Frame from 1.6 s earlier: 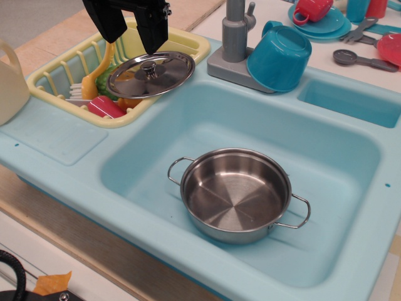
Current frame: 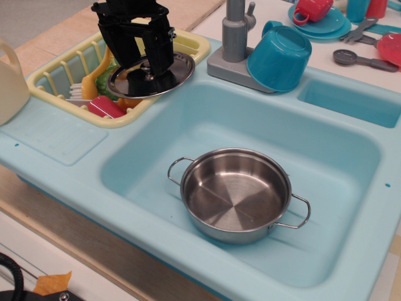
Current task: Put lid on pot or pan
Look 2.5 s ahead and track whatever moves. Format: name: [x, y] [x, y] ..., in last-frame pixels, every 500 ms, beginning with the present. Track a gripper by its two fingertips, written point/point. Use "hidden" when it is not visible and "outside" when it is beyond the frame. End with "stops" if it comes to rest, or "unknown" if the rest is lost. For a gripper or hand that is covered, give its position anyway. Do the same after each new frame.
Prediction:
round steel lid: [151, 75] [156, 65] [162, 55] [171, 55] [198, 96] [224, 137]
black robot gripper: [130, 65]/[160, 73] [139, 57]/[165, 63] [148, 50]/[169, 54] [160, 51]/[178, 55] [185, 92]/[205, 95] [211, 132]/[231, 136]

